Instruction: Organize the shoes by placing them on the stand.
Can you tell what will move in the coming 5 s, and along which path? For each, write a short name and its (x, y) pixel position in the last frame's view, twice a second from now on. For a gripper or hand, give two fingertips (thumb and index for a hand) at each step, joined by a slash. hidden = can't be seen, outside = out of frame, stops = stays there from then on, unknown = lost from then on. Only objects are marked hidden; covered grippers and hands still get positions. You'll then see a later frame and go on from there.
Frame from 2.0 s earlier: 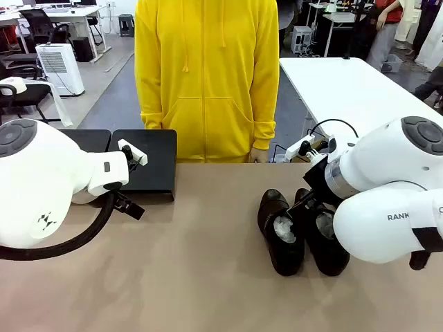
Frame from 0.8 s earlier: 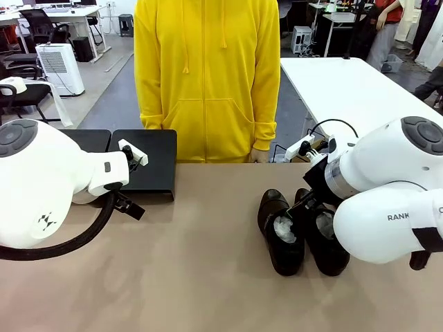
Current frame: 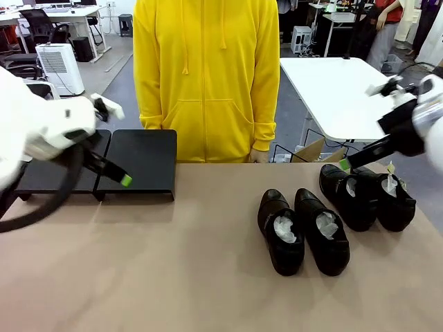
black leather shoe: (348, 197) (348, 197) (348, 197) (348, 197) (343, 191) (301, 143) (250, 115) (226, 103) (215, 96) (220, 96) (225, 95)
brown wooden shoe brush: hidden hidden hidden hidden hidden hidden hidden hidden (201, 82) (209, 80) (217, 78)
hand on the left: outside outside outside outside outside outside outside outside (203, 74)/(209, 72) (212, 71)/(219, 70) (221, 69)/(228, 67)
hand on the right: (251, 165)/(259, 170) (257, 160)/(266, 164) (275, 148)/(282, 149) (329, 181)/(353, 174) (323, 181)/(350, 176) (288, 129)/(302, 131) (240, 103)/(248, 113) (226, 95)/(223, 114) (229, 86)/(218, 110) (236, 87)/(222, 109) (242, 89)/(227, 108)
robot's left gripper: (126, 182)/(101, 168) (87, 165)/(68, 155) (97, 170)/(78, 162) stops
robot's right gripper: (369, 153)/(343, 164) (415, 148)/(395, 157) (423, 153)/(404, 162) (425, 152)/(405, 162) (425, 152)/(405, 162) (424, 152)/(405, 162) (379, 151)/(358, 162) (341, 176)/(320, 189) (339, 181)/(323, 190) (341, 184)/(324, 194) (340, 224)/(314, 234)

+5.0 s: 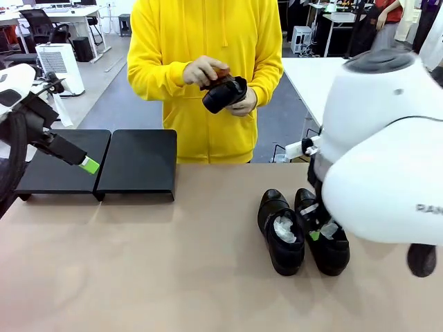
black leather shoe: (281, 232) (281, 232) (281, 232) (281, 232) (281, 232) (275, 224) (247, 223) (205, 242) (200, 261) (206, 264) (209, 266)
black leather shoe: (225, 95) (230, 93) (236, 91) (237, 90) (235, 88) (235, 99) (235, 107) (233, 110) (232, 113) (232, 115) (231, 117)
brown wooden shoe brush: (217, 78) (218, 78) (218, 78) (216, 82) (211, 88) (208, 96) (208, 102) (215, 104) (220, 102) (222, 98) (223, 98)
hand on the left: (221, 69)/(228, 67) (222, 69)/(229, 68) (223, 70)/(230, 68) (218, 71)/(224, 74) (211, 74)/(213, 84) (210, 83)/(212, 94) (212, 89)/(216, 100) (219, 91)/(225, 99) (225, 90)/(231, 97) (227, 87)/(234, 92) (228, 87)/(235, 92)
hand on the right: (242, 89)/(227, 108) (246, 89)/(230, 107) (251, 89)/(233, 106) (252, 89)/(234, 104) (251, 90)/(232, 103) (249, 92)/(243, 107) (247, 93)/(248, 108) (244, 93)/(246, 106) (242, 94)/(247, 109) (240, 95)/(251, 114) (239, 96)/(253, 116)
robot's right gripper: (340, 224)/(314, 234) (321, 233)/(295, 237) (309, 233)/(284, 234) (308, 241)/(284, 240) (302, 245)/(285, 245) (296, 245)/(295, 245) (272, 219)/(271, 219) (218, 270)/(216, 270) (223, 273)/(221, 273) (232, 280)/(214, 281) (248, 244)/(210, 245)

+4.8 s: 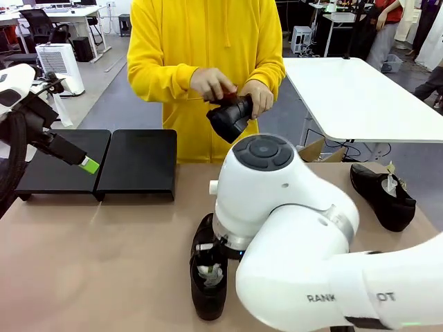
black leather shoe: (231, 117) (231, 118) (230, 119) (229, 120) (234, 106) (238, 93) (244, 94) (248, 88) (254, 77) (263, 76) (272, 86)
brown wooden shoe brush: (224, 96) (223, 101) (222, 105) (221, 109) (220, 99) (218, 89) (227, 83) (231, 78) (235, 70) (237, 68) (236, 76)
hand on the left: (228, 86)/(235, 90) (228, 89)/(235, 95) (227, 93)/(235, 100) (227, 97)/(235, 104) (223, 86)/(228, 95) (218, 74)/(221, 86) (228, 72)/(233, 76) (232, 68)/(239, 68) (235, 59)/(242, 59) (237, 59)/(244, 59) (237, 67)/(244, 68)
hand on the right: (238, 95)/(253, 116) (239, 97)/(251, 116) (240, 98)/(249, 116) (242, 100)/(247, 116) (245, 91)/(247, 111) (248, 83)/(248, 106) (255, 83)/(251, 108) (261, 81)/(254, 106) (248, 81)/(252, 99) (244, 79)/(251, 93) (253, 74)/(252, 92)
robot's left gripper: (94, 170)/(75, 161) (94, 170)/(75, 161) (94, 170)/(75, 161) (138, 204)/(122, 184) (184, 248)/(150, 225) (230, 263)/(189, 250) (240, 266)/(196, 257) (264, 293)/(216, 289) (263, 281)/(219, 278) (260, 274)/(218, 271) (252, 282)/(223, 280)
robot's right gripper: (240, 264)/(210, 265) (252, 244)/(210, 245) (251, 251)/(210, 252) (326, 207)/(284, 193) (373, 190)/(330, 170) (365, 192)/(322, 174) stops

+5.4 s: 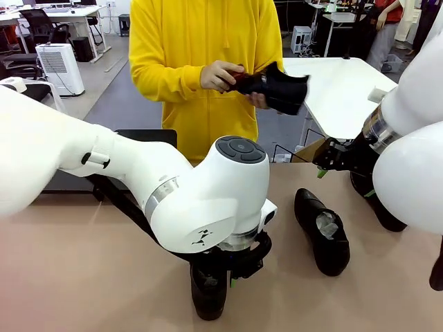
black leather shoe: (209, 266) (210, 265) (162, 224) (97, 170) (60, 143) (48, 141) (46, 147) (44, 152) stops
black leather shoe: (272, 88) (276, 89) (271, 91) (261, 97) (261, 99) (267, 97) (271, 96) (276, 95) (278, 100) (289, 97) (280, 92)
brown wooden shoe brush: (235, 78) (231, 84) (232, 86) (246, 82) (250, 85) (244, 90) (238, 94) (232, 98) (238, 99) (235, 94) (239, 87)
hand on the left: (237, 68)/(244, 70) (235, 73)/(242, 75) (237, 75)/(245, 77) (250, 70)/(259, 70) (253, 72)/(261, 73) (246, 77)/(254, 80) (240, 82)/(248, 84) (235, 86)/(242, 88) (242, 87)/(250, 90) (236, 83)/(243, 86) (237, 76)/(244, 81)
hand on the right: (255, 76)/(253, 94) (259, 78)/(257, 104) (262, 82)/(262, 112) (266, 80)/(261, 117) (267, 79)/(263, 118) (267, 81)/(267, 117) (269, 83)/(270, 117) (271, 84)/(272, 116) (285, 85)/(277, 121) (286, 84)/(283, 116) (264, 87)/(273, 114)
robot's left gripper: (233, 284)/(221, 283) (228, 285)/(226, 285) (179, 240)/(177, 240) (97, 179)/(96, 178) (62, 159)/(60, 159) (52, 149)/(51, 149) (51, 154)/(50, 154) (49, 164)/(47, 164) (53, 163)/(45, 161) (58, 149)/(31, 146) (61, 154)/(31, 151)

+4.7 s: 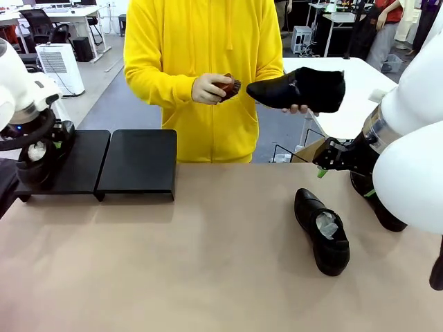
black leather shoe: (298, 90) (269, 94) (267, 94) (265, 91) (261, 95) (256, 105) (251, 114) (305, 143) (341, 189) (343, 198) (343, 198)
brown wooden shoe brush: (227, 88) (247, 86) (243, 83) (242, 86) (227, 92) (203, 100) (178, 108) (190, 110) (197, 111) (197, 111) (193, 112)
hand on the left: (226, 78)/(232, 81) (245, 75)/(253, 80) (244, 71)/(251, 73) (243, 74)/(250, 80) (228, 81)/(234, 90) (203, 89)/(208, 102) (178, 98)/(182, 114) (191, 101)/(193, 117) (199, 102)/(198, 118) (199, 102)/(199, 118) (195, 103)/(195, 120)
hand on the right: (278, 82)/(285, 109) (254, 90)/(264, 118) (249, 95)/(258, 113) (247, 97)/(259, 114) (247, 97)/(261, 112) (248, 95)/(262, 108) (249, 93)/(263, 104) (296, 127)/(312, 131) outside (334, 176)/(354, 175) (313, 152)/(329, 149)
robot's left gripper: (58, 146)/(27, 143) (61, 154)/(31, 150) (79, 156)/(49, 152) (92, 198)/(57, 196) (95, 196)/(60, 199) (97, 202)/(62, 204) stops
robot's right gripper: (365, 192)/(322, 174) (365, 192)/(322, 174) (365, 192)/(322, 174) (365, 192)/(322, 174) (346, 208)/(303, 195) (325, 219)/(286, 213) (325, 226)/(287, 222) (322, 235)/(285, 235) (351, 202)/(307, 197) (386, 199)/(331, 196) (385, 201)/(331, 198)

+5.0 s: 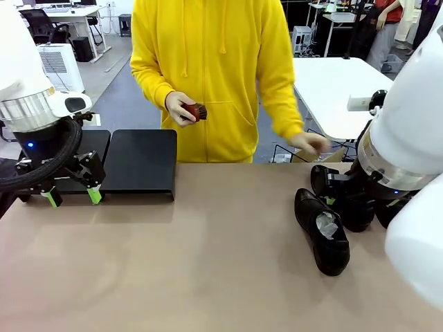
black leather shoe: (383, 197) (383, 197) hidden (383, 197) (382, 177) (380, 157) (379, 136) (251, 101) (220, 101) (219, 96) (222, 91)
brown wooden shoe brush: (193, 112) (180, 110) (183, 109) (195, 109) (198, 109) (202, 110) (205, 110) (194, 105) (174, 101) (185, 89) (214, 75)
hand on the left: (195, 103)/(195, 120) (180, 102)/(183, 118) (183, 100)/(188, 116) (196, 100)/(199, 116) (199, 100)/(202, 116) (203, 101)/(205, 117) (206, 101)/(208, 118) (195, 95)/(197, 111) (174, 91)/(175, 107) (186, 79)/(186, 90) (217, 67)/(223, 64)
hand on the right: (313, 152)/(329, 149) (248, 154)/(253, 157) (243, 156)/(248, 161) (276, 154)/(284, 156) (302, 146)/(313, 147) (327, 138)/(341, 138) (353, 130)/(369, 129) (244, 88)/(242, 117) (221, 84)/(219, 116) (223, 80)/(219, 112) (233, 78)/(225, 108)
robot's right gripper: (385, 201)/(331, 198) (373, 200)/(322, 200) (331, 214)/(289, 218) (313, 231)/(277, 239) (316, 224)/(281, 233) (317, 225)/(281, 233) (319, 224)/(283, 232) (324, 228)/(288, 234) (320, 235)/(288, 240) (314, 237)/(300, 238) (313, 230)/(312, 231)

